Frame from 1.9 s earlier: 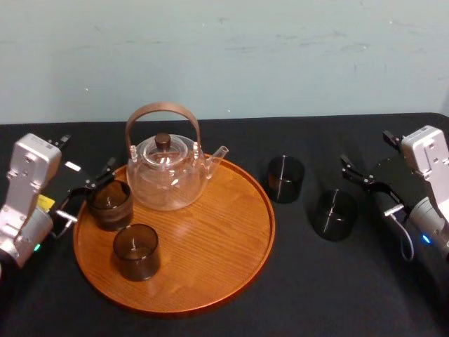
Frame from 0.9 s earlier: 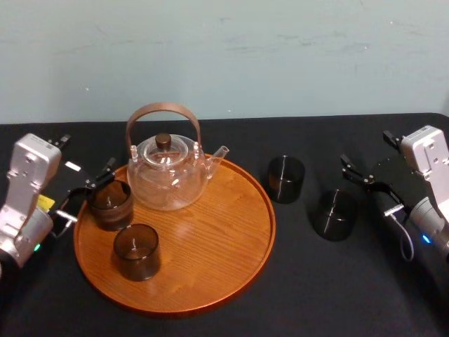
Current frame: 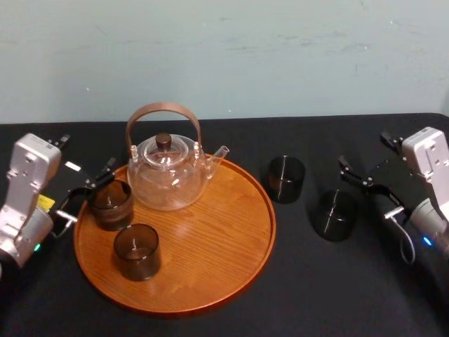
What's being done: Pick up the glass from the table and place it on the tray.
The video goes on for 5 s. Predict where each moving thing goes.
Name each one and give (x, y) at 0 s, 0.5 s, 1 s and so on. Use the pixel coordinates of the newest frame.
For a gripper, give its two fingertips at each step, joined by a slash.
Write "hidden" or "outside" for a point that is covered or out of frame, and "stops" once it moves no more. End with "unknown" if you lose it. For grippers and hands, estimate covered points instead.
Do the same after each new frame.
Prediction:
robot's right gripper: (343, 157)/(383, 136) (338, 181)/(376, 156) (340, 207)/(378, 180) (339, 221)/(376, 197) (341, 228)/(377, 206) (340, 226)/(375, 205) (331, 221)/(365, 201) (324, 220)/(357, 201) (318, 216)/(350, 196) (314, 214)/(345, 194) (316, 213)/(344, 195)

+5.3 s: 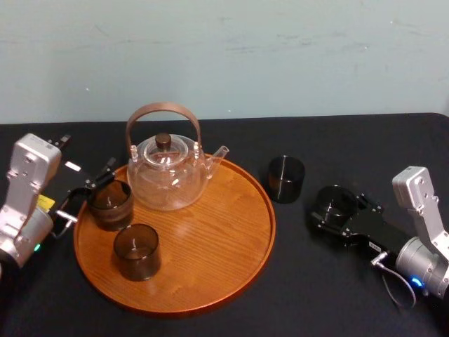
smoky glass cup: (333, 210) (309, 209) (259, 218) (225, 225) (208, 235) (205, 242) (204, 244) (203, 246) stops
robot's right gripper: (315, 213)/(344, 195) (291, 215)/(318, 192) (238, 229)/(262, 200) (205, 236)/(228, 205) (188, 246)/(210, 215) (185, 253)/(208, 222) (185, 254)/(209, 221) (185, 252)/(210, 218) (199, 226)/(227, 186) (270, 207)/(303, 174) (334, 197)/(371, 172)

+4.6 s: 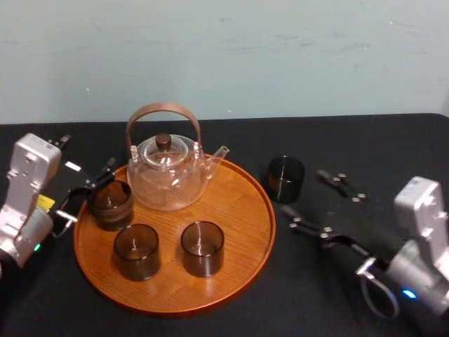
robot's right gripper: (289, 204)/(323, 173) (337, 197)/(374, 173) (327, 202)/(363, 179) (313, 193)/(347, 172) (302, 187)/(334, 166) (292, 180)/(322, 159) (284, 176)/(313, 155) (277, 176)/(305, 156) (271, 177)/(299, 157) (268, 178)/(295, 159) (268, 178)/(295, 159)

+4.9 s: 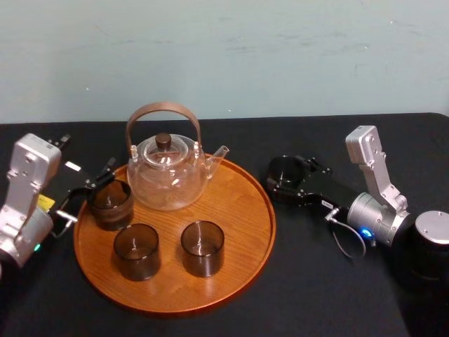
smoky glass cup: (286, 179) (286, 179) (284, 180) (284, 180) (284, 179) (278, 176) (255, 183) (242, 189) (239, 194) stops
robot's right gripper: (268, 179)/(295, 159) (268, 181)/(295, 162) (268, 181)/(295, 162) (269, 180)/(293, 163) (269, 180)/(293, 162) (266, 177)/(291, 156) (241, 187)/(264, 163) (226, 193)/(248, 169) (225, 197)/(246, 174) stops

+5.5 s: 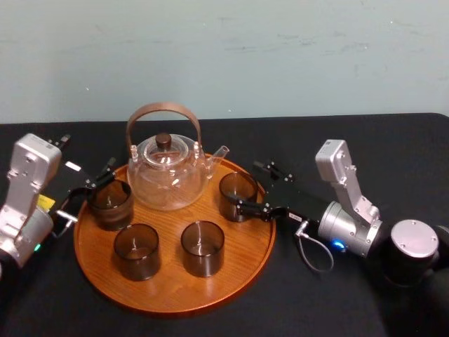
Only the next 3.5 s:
robot's right gripper: (228, 193)/(252, 166) (246, 181)/(272, 151) (293, 174)/(322, 148) (330, 173)/(363, 151) stops

